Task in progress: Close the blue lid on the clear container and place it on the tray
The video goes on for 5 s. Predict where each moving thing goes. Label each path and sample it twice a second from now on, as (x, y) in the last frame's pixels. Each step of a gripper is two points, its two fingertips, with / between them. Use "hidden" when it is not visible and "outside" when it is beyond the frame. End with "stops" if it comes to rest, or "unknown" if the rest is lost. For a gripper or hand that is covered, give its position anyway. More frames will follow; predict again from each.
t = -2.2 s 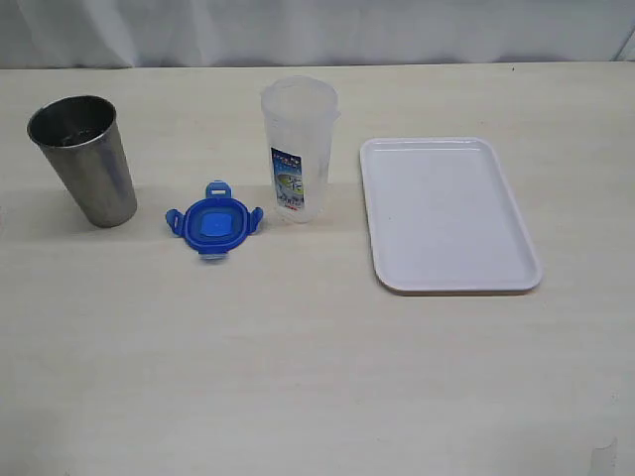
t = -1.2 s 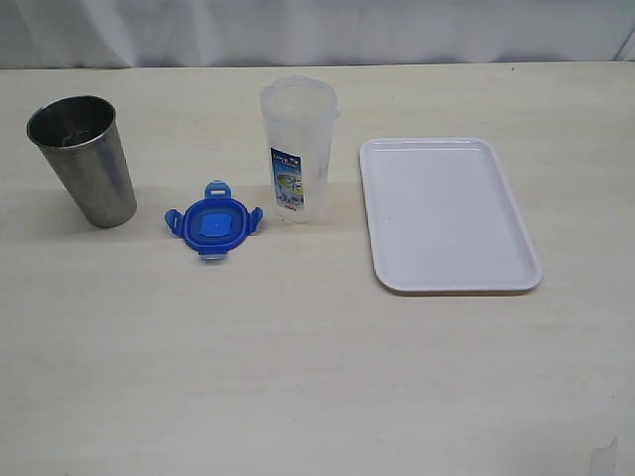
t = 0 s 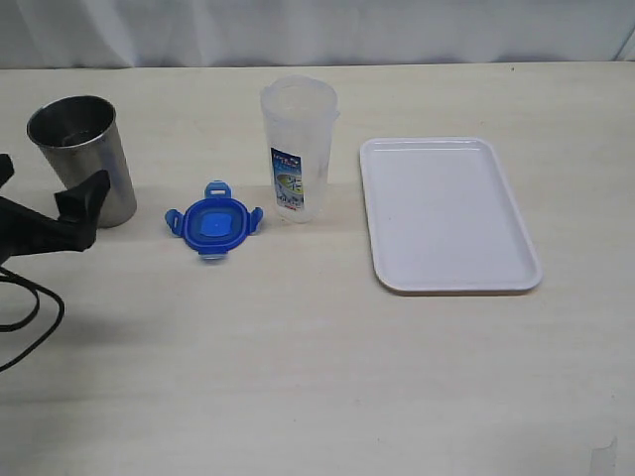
stainless steel cup: (85, 161) (87, 159) (88, 159) (88, 159) (90, 159) (98, 138) (107, 111) (152, 80) (220, 58) (235, 58) (235, 53)
robot's left gripper: (10, 163)/(103, 179) (56, 163)/(137, 178) (65, 150)/(143, 165) (70, 139)/(147, 154) (67, 133)/(144, 146) (87, 135)/(145, 148) (101, 131)/(157, 146) (135, 45)/(193, 64) (219, 19)/(276, 46) (223, 15)/(276, 57) (226, 8)/(273, 63)

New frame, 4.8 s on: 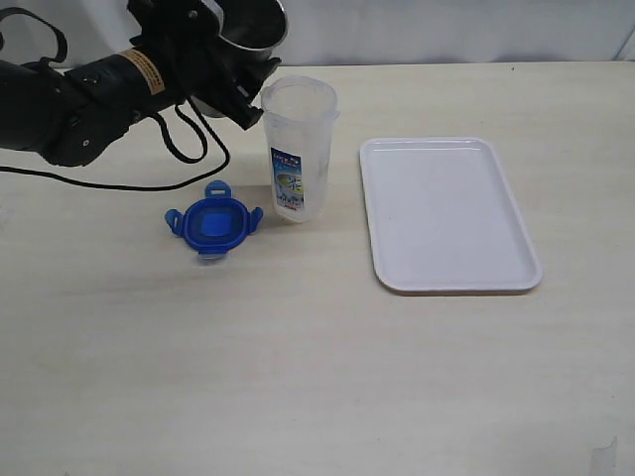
stainless steel cup: (235, 55) (234, 51) (233, 48) (233, 47) (232, 47) (231, 46) (232, 46) (235, 46) (212, 51) (183, 56) (129, 43)
robot's left gripper: (224, 10)/(274, 61) (228, 5)/(271, 66) (231, 1)/(266, 69) outside/(264, 70) outside/(261, 71) outside/(258, 71) outside/(257, 69) outside/(264, 72) (221, 16)/(264, 75) (157, 25)/(218, 43) (107, 18)/(163, 26)

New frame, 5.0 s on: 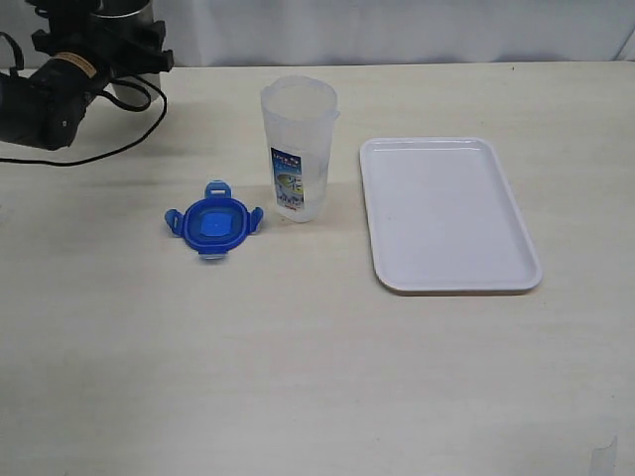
stainless steel cup: (129, 43) (136, 60) (136, 60) (136, 60) (133, 61) stops
robot's left gripper: (107, 18)/(163, 26) (116, 37)/(167, 43) (116, 39)/(167, 44) (115, 41)/(167, 46) (112, 48)/(169, 53) (103, 68)/(170, 72) (60, 72)/(139, 77) outside/(91, 115) (65, 175)/(153, 183) (108, 213)/(172, 221) (143, 218)/(193, 222)

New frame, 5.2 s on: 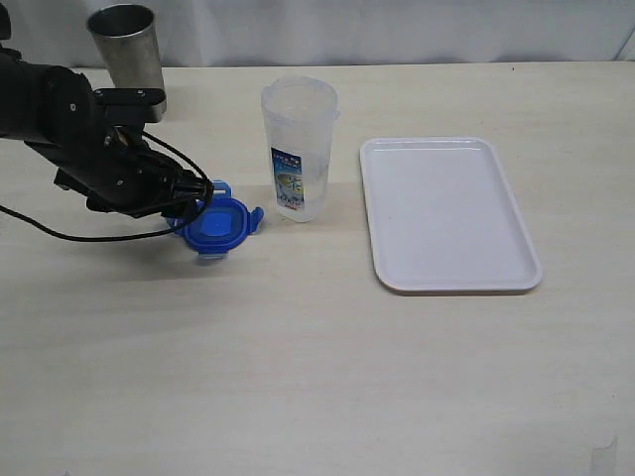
blue plastic lid: (214, 222) (214, 222) (214, 222) (214, 223) (212, 224) (208, 226) (198, 238) (193, 242) stops
robot's left gripper: (145, 210)/(195, 214) (154, 218)/(192, 221) (157, 213)/(194, 216) (157, 215)/(194, 218) (160, 223)/(197, 226) (175, 224)/(184, 224) (162, 235)/(173, 237) (146, 233)/(173, 241) (152, 235)/(166, 239) (149, 234)/(170, 240) (149, 215)/(171, 221)

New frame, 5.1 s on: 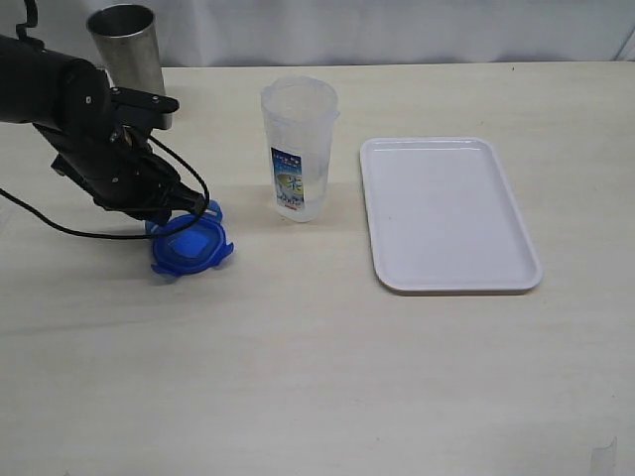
blue plastic lid: (189, 243) (189, 243) (189, 243) (189, 243) (189, 243) (186, 239) (184, 234) (187, 228) (184, 196) (189, 119) (232, 38)
robot's left gripper: (147, 215)/(169, 222) (145, 218)/(167, 225) (147, 218)/(168, 225) (146, 225)/(168, 232) (148, 226)/(169, 233) (148, 227)/(169, 233) (156, 228)/(161, 230) (156, 209)/(158, 210) (155, 194)/(157, 195) (154, 102)/(157, 103) (202, 20)/(204, 22)

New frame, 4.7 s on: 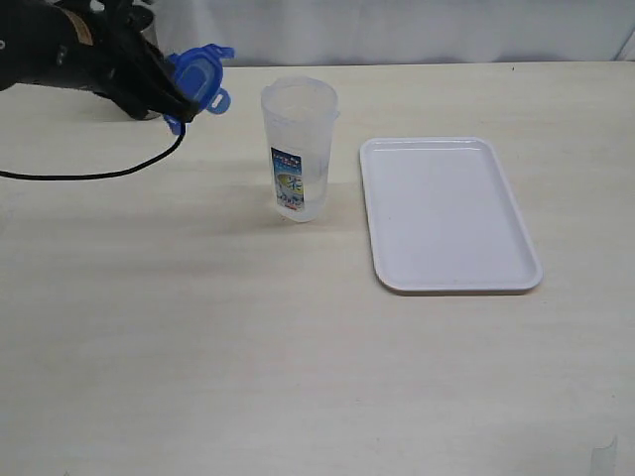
blue plastic lid: (195, 81) (253, 24) (295, 23) hidden (304, 30) (312, 42) (319, 50) (307, 81) (309, 87) (306, 87) (302, 87)
robot's left gripper: (169, 72)/(171, 73) outside outside outside (285, 10)/(285, 13) (291, 24)/(291, 27) (298, 29)/(298, 32) (289, 60)/(289, 63) (304, 70)/(304, 73) (292, 72)/(292, 74) (289, 90)/(289, 93)

